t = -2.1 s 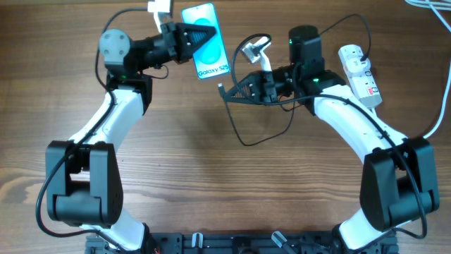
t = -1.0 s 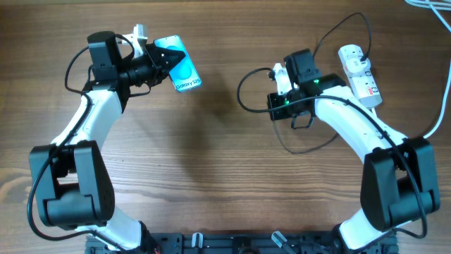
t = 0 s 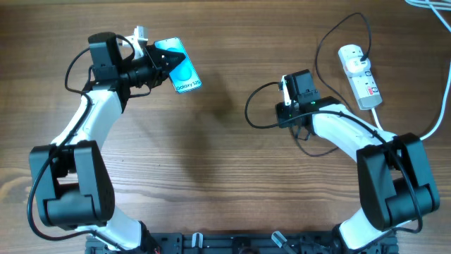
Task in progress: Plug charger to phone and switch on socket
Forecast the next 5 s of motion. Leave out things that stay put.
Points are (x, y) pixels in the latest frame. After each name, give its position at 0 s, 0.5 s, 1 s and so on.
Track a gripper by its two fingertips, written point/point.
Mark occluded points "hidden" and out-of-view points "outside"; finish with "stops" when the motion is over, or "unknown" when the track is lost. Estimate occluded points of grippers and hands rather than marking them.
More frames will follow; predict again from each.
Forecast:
blue-screen smartphone: (178, 65) (178, 65) (178, 65) (178, 65) (178, 63) (178, 62) (178, 62) (178, 62) (183, 38) (198, 40) (211, 42)
black charger cable plug: (288, 121) (288, 121) (286, 120) (286, 120) (285, 116) (286, 120) (288, 124) (283, 123) (248, 102) (237, 92) (229, 84)
robot's left gripper: (183, 58)/(184, 57) (183, 58)/(184, 57) (183, 58)/(184, 57) (183, 58)/(183, 57) (184, 55)/(184, 54) (185, 54)/(185, 54) (185, 54)/(185, 54) (185, 54)/(185, 54) (192, 29)/(192, 29) (218, 32)/(218, 31) (219, 32)/(219, 32)
robot's right gripper: (282, 113)/(291, 111) (283, 113)/(291, 112) (283, 113)/(284, 112) (282, 115)/(286, 114) (284, 117)/(285, 117) (282, 122)/(289, 120) (285, 123)/(289, 122) (278, 123)/(279, 123) (248, 105)/(248, 105) (233, 95)/(233, 95) (230, 88)/(230, 88)

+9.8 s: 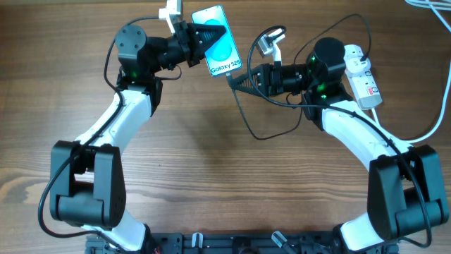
blue-screen smartphone: (216, 41) (215, 41) (217, 45) (235, 63) (221, 49) (220, 48) (221, 49) (220, 51) (219, 52) (219, 53) (222, 67)
black charger cable plug: (230, 80) (228, 80) (229, 84) (237, 102) (230, 87) (230, 85) (230, 86) (228, 90) (227, 92) (226, 92) (222, 107)
robot's left gripper: (224, 31)/(224, 30) (224, 31)/(224, 31) (222, 34)/(222, 34) (243, 54)/(243, 54) (228, 40)/(228, 40) (228, 39)/(228, 38) (228, 39)/(228, 39) (228, 41)/(228, 40) (229, 45)/(229, 44) (229, 46)/(229, 46) (233, 63)/(233, 63)
robot's right gripper: (232, 84)/(232, 84) (231, 82)/(231, 82) (228, 81)/(228, 81) (233, 62)/(234, 70) (234, 92)/(233, 94) (226, 93)/(226, 94) (225, 91)/(225, 93) (225, 92)/(225, 93) (222, 96)/(222, 96) (222, 97)/(222, 97) (239, 74)/(237, 78)

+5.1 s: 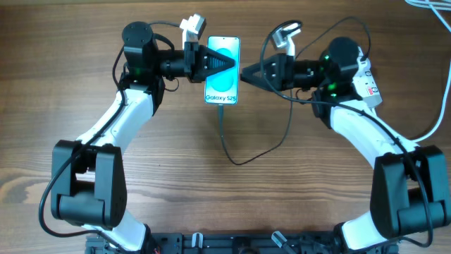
blue-screen smartphone: (223, 71) (225, 76) (224, 87) (207, 110) (196, 112) (198, 113) (203, 114) (209, 113) stops
black charger cable plug: (221, 111) (218, 118) (221, 126) (215, 137) (205, 137) (206, 138) (211, 139) (219, 139) stops
robot's left gripper: (233, 65)/(233, 65) (235, 73)/(235, 73) (238, 77)/(239, 77) (205, 107)/(206, 106) (195, 107)/(197, 106) (193, 108)/(198, 106) (195, 113)/(201, 110) (195, 116)/(202, 113) (181, 109)/(195, 101) (164, 106)/(188, 90) (164, 106)/(189, 90)
robot's right gripper: (246, 73)/(243, 76) (253, 80)/(248, 80) (253, 83)/(248, 81) (251, 84)/(267, 92) (268, 85)/(293, 92) (268, 85)/(293, 93) (268, 85)/(294, 93) (268, 85)/(294, 93) (290, 89)/(291, 89) (375, 66)/(404, 86) (395, 70)/(426, 88)

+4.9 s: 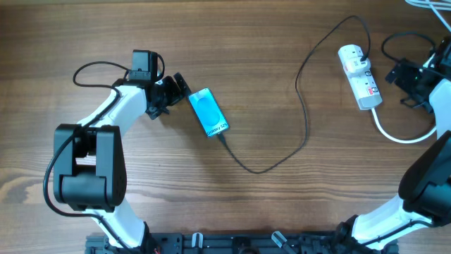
robot's right gripper: (393, 75)/(422, 94) (378, 83)/(407, 97) (381, 72)/(411, 86) (377, 74)/(405, 88) (372, 76)/(399, 90) (371, 71)/(397, 85) stops

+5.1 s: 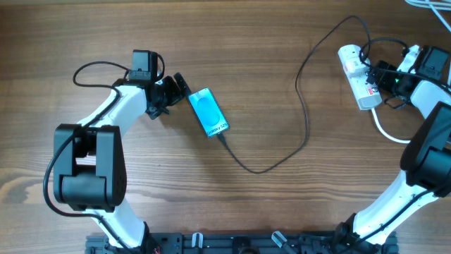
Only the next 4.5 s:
robot's left gripper: (164, 106)/(188, 90) (164, 106)/(188, 90) (164, 106)/(188, 90) (164, 106)/(188, 90) (164, 106)/(188, 90) (164, 106)/(188, 90) (164, 106)/(188, 90) (150, 77)/(178, 59) (151, 76)/(182, 71) (157, 135)/(185, 132)

